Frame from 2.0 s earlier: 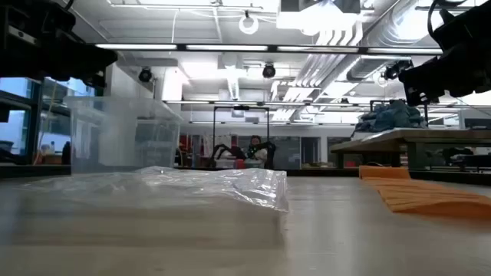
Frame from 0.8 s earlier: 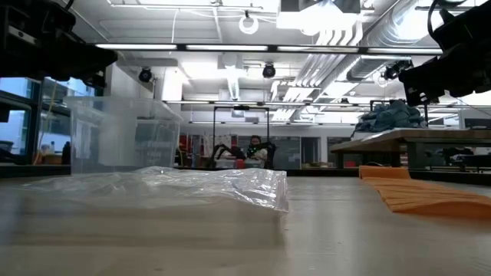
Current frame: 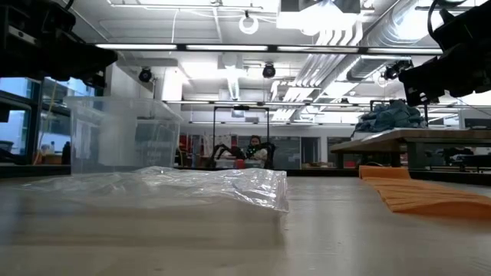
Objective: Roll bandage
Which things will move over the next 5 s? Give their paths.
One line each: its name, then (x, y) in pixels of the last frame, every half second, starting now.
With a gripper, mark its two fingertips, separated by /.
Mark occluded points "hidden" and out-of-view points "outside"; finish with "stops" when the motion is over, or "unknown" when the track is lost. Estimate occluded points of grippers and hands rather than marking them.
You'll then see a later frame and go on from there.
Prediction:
robot's left gripper: (115, 55)/(115, 55) (115, 56)/(115, 55) (115, 55)/(115, 55) (115, 55)/(115, 55) (115, 55)/(115, 55) (127, 24)/(127, 24) (149, 34)/(149, 33) (184, 48)/(184, 48) (187, 51)/(187, 51) (188, 48)/(188, 47) (192, 22)/(192, 22)
robot's right gripper: (400, 79)/(400, 79) (400, 79)/(400, 79) outside (348, 51)/(348, 51) (329, 110)/(334, 113) (347, 125)/(359, 128) (370, 150)/(379, 150) (371, 170)/(378, 169) (375, 177)/(380, 176) (373, 175)/(373, 175) (360, 148)/(360, 148)

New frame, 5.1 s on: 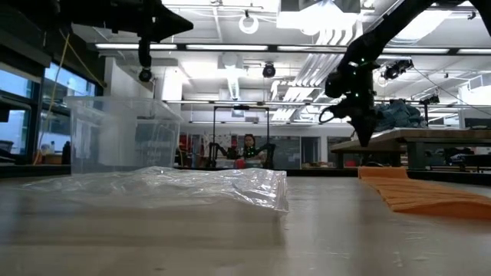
orange bandage: (420, 195) (420, 195) (420, 194) (417, 191) (390, 181) (331, 163) (311, 150) (340, 166) (357, 173) (354, 169) (352, 166)
robot's left gripper: (193, 23)/(193, 23) (193, 34)/(193, 34) (193, 38)/(193, 38) (193, 39)/(193, 39) (197, 40)/(198, 37) (208, 53)/(214, 43) (211, 57)/(215, 45) (281, 99)/(285, 93) (369, 137)/(369, 137) (384, 180)/(384, 180) (351, 207)/(351, 207)
robot's right gripper: (365, 148)/(365, 148) (369, 162)/(379, 162) (368, 170)/(378, 172) (371, 180)/(378, 180) (350, 145)/(351, 145) (276, 79)/(277, 80) (270, 86)/(270, 87) (292, 100)/(293, 101) (301, 104)/(302, 105) (305, 105)/(306, 106) (329, 111)/(330, 111)

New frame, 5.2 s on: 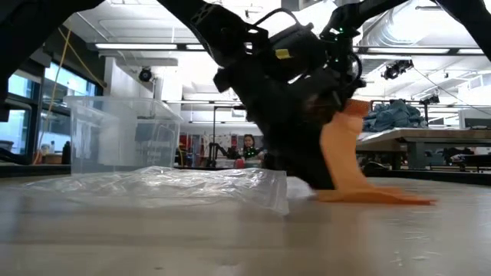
orange bandage: (351, 164) (333, 154) (301, 153) (299, 162) (331, 172) (324, 171) (315, 175) (313, 181) (308, 184) stops
clear plastic bag: (163, 189) (157, 188) (153, 187) (151, 188) (152, 189) (148, 190) (140, 191) stops
robot's left gripper: (315, 205)/(315, 205) (246, 201)/(246, 201) (162, 188)/(162, 188) (97, 169)/(97, 169) (111, 168)/(111, 168) (92, 192)/(92, 192) (70, 183)/(70, 183) (65, 182)/(65, 182) (48, 181)/(48, 181) (27, 177)/(27, 177) (38, 163)/(38, 163)
robot's right gripper: (341, 112)/(342, 112) (344, 110)/(345, 110) (355, 126)/(356, 127) (380, 143)/(381, 144) (383, 149)/(385, 150) (390, 139)/(392, 140) (395, 163)/(398, 164) (390, 173)/(402, 173) (390, 160)/(404, 160) (414, 156)/(426, 154) (433, 151)/(434, 151)

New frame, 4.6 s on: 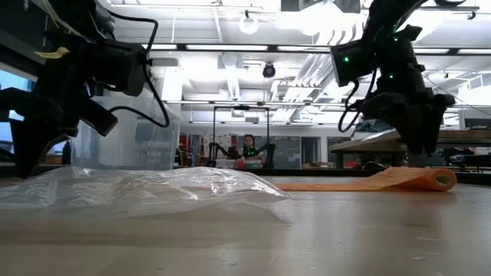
orange bandage: (307, 184) (307, 184) (303, 183) (299, 182) (290, 184) (285, 184) (285, 184) (285, 184) (285, 184) (278, 184) (275, 184)
robot's left gripper: (24, 176)/(24, 176) (45, 159)/(45, 159) (84, 154)/(84, 154) (60, 171)/(60, 171) (46, 177)/(46, 177) outside (16, 154)/(16, 154) (64, 183)/(64, 183) (58, 191)/(58, 191) (31, 192)/(31, 192) (28, 192)/(28, 192)
robot's right gripper: (420, 155)/(430, 153) (440, 157)/(441, 157) (430, 183)/(430, 183) (393, 167)/(393, 167) (382, 168)/(382, 168) (368, 164)/(368, 164) (361, 161)/(361, 161) (353, 156)/(353, 156) (339, 167)/(339, 167) (344, 179)/(344, 179) (338, 164)/(338, 164)

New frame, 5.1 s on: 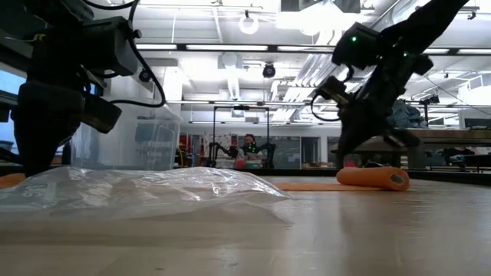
orange bandage: (275, 184) (275, 184) (264, 182) (244, 182) (236, 183) (234, 183) (226, 183) (218, 183) stops
clear plastic bag: (137, 192) (137, 192) (137, 192) (137, 192) (133, 194) (132, 195) (131, 195) (131, 195) (129, 197) (126, 199) (125, 200)
robot's left gripper: (28, 192)/(28, 192) (28, 192)/(28, 192) (29, 192)/(29, 192) (29, 192)/(29, 192) outside outside outside outside outside outside outside
robot's right gripper: (340, 158)/(340, 158) (390, 176)/(390, 176) (371, 172)/(371, 172) (316, 160)/(316, 160) (318, 143)/(318, 143) (354, 172)/(354, 172) (355, 185)/(355, 185) (330, 188)/(330, 188) (270, 159)/(270, 159) (335, 163)/(335, 163) (309, 180)/(309, 180)

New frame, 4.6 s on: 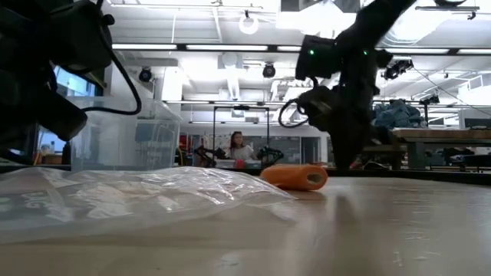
orange bandage: (218, 184) (219, 184) (219, 184) (219, 184) (219, 184) (215, 183) (202, 181) (184, 182) (155, 178) stops
clear plastic bag: (126, 199) (125, 200) (124, 200) (124, 200) (125, 200) (127, 202) (125, 206) (117, 212) (104, 214) stops
robot's left gripper: outside outside (88, 142)/(88, 142) (174, 173)/(174, 173) (185, 188)/(185, 188) (168, 202)/(168, 202) (154, 206)/(154, 206) (139, 207)/(139, 207) (127, 171)/(127, 171) (167, 118)/(167, 118) (175, 87)/(175, 87)
robot's right gripper: (340, 173)/(340, 173) (310, 180)/(310, 180) (313, 178)/(313, 178) (313, 176)/(313, 176) (312, 176)/(312, 176) (302, 180)/(302, 180) (281, 161)/(281, 161) (247, 167)/(247, 167) (220, 149)/(220, 149) (212, 134)/(212, 134) (183, 153)/(183, 153)

